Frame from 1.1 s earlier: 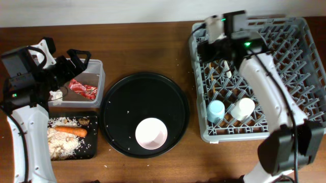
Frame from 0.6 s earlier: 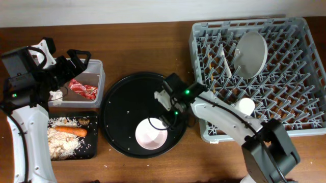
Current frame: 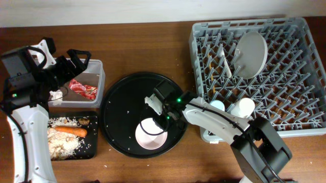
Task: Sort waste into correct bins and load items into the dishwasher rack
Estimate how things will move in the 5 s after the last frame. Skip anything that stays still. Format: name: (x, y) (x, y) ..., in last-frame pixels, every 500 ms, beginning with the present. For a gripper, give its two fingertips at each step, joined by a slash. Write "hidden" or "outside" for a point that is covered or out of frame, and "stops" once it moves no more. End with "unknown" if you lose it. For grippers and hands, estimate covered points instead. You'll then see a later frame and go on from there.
pale pink bowl: (151, 134) (151, 135) (180, 106) (212, 74) (243, 42) (225, 55) (218, 62) (216, 66) stops
robot's right gripper: (157, 125)/(161, 119) (160, 125)/(161, 124) (162, 91)/(162, 91) (215, 42)/(215, 42) (241, 27)/(241, 27) (214, 56)/(217, 35) (223, 47)/(223, 47) (223, 34)/(250, 31) (236, 33)/(269, 27) (246, 111)/(283, 105) (230, 111)/(258, 109)

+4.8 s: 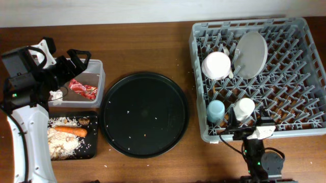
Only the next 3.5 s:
robot's left gripper: (74, 66)/(90, 54) (74, 66)/(90, 54) (79, 65)/(101, 61) (98, 121)/(122, 124) (88, 114)/(116, 117) (82, 115)/(110, 116) stops

